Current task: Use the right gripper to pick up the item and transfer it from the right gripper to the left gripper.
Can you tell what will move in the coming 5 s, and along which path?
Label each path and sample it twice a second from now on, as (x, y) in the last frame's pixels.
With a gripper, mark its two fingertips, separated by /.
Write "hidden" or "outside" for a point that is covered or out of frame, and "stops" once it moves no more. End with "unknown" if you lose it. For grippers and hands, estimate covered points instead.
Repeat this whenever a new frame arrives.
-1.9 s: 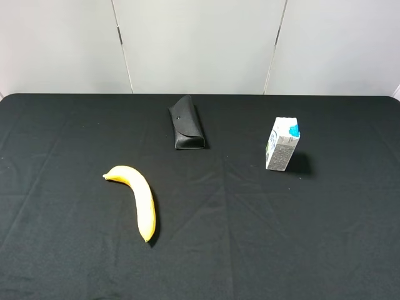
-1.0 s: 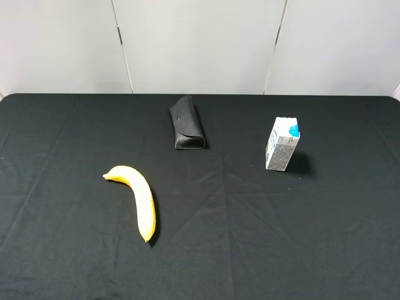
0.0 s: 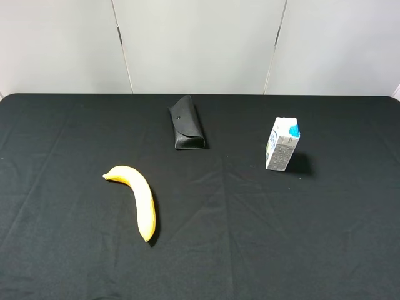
white and blue milk carton: (283, 144) (283, 144) (283, 144) (283, 144) (283, 144) (283, 144) (283, 144) (283, 144) (284, 144) (289, 129) (288, 121)
right gripper: outside outside (324, 96)/(381, 85) (300, 109)/(352, 101) (276, 121)/(323, 117) (265, 134)/(309, 130) (263, 141)/(307, 137) (268, 141)/(302, 136) (274, 140)/(297, 134) (281, 124)/(299, 118) (279, 116)/(298, 108)

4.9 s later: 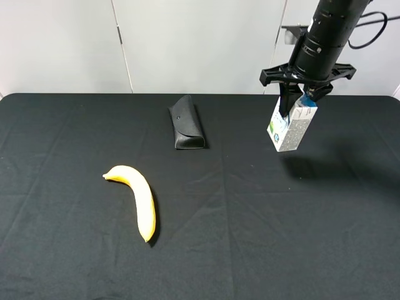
white and blue milk carton: (292, 122) (267, 119) (227, 129) (219, 119) (210, 109) (203, 97) (202, 90) (195, 88) (187, 87) (181, 84) (175, 79)
left gripper: outside outside outside outside outside outside (50, 152)/(12, 102) (102, 154)/(73, 99) (141, 146)/(118, 87) (160, 145)/(136, 85) (175, 142)/(147, 80)
right gripper: (283, 116)/(302, 109) (258, 112)/(276, 104) (219, 122)/(235, 112) (213, 115)/(227, 105) (207, 108)/(218, 98) (203, 99)/(213, 89) (202, 92)/(211, 82) (197, 91)/(206, 80) (189, 90)/(199, 79) (183, 88)/(193, 76) (177, 85)/(188, 72)

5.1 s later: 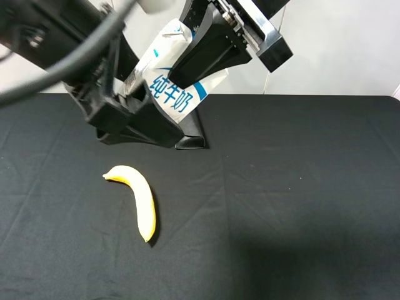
left gripper: (178, 141)/(149, 79) (182, 143)/(156, 78) (183, 131)/(164, 87) (182, 121)/(168, 94) stops
right gripper: (176, 84)/(186, 71) (176, 84)/(186, 71) (177, 84)/(187, 71) (178, 84)/(188, 71) (171, 82)/(181, 48) (190, 76)/(192, 24) (242, 58)/(229, 5) (286, 39)/(268, 0) (333, 163)/(349, 103) (378, 250)/(395, 187) outside

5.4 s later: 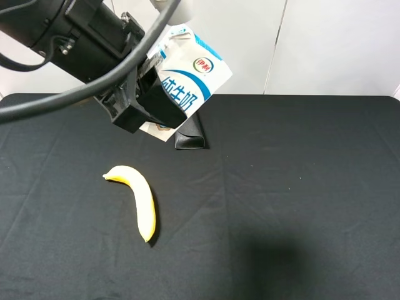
white and blue milk carton: (176, 82) (176, 82) (176, 82) (172, 80) (126, 38) (38, 27) (34, 56) (55, 97) (74, 121) (79, 126) (83, 140)
left gripper: (181, 122)/(168, 95) (181, 122)/(168, 95) (181, 122)/(168, 95) (179, 121)/(163, 94) (140, 74)/(119, 53) (58, 55)/(32, 41) (54, 79)/(28, 67) (69, 114)/(48, 104) (85, 136)/(66, 127) (91, 138)/(68, 130) (102, 134)/(59, 128)

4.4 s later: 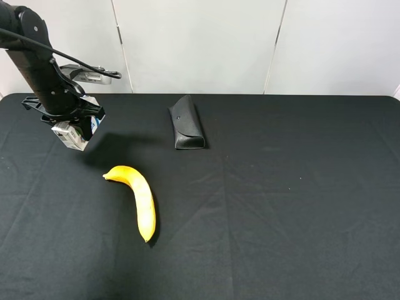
white and blue milk carton: (78, 123) (83, 139) stops
left gripper: (88, 138)/(70, 129) (103, 136)/(61, 130) (97, 124)/(52, 118) (76, 87)/(21, 80) (27, 42)/(1, 34) outside outside outside outside outside outside

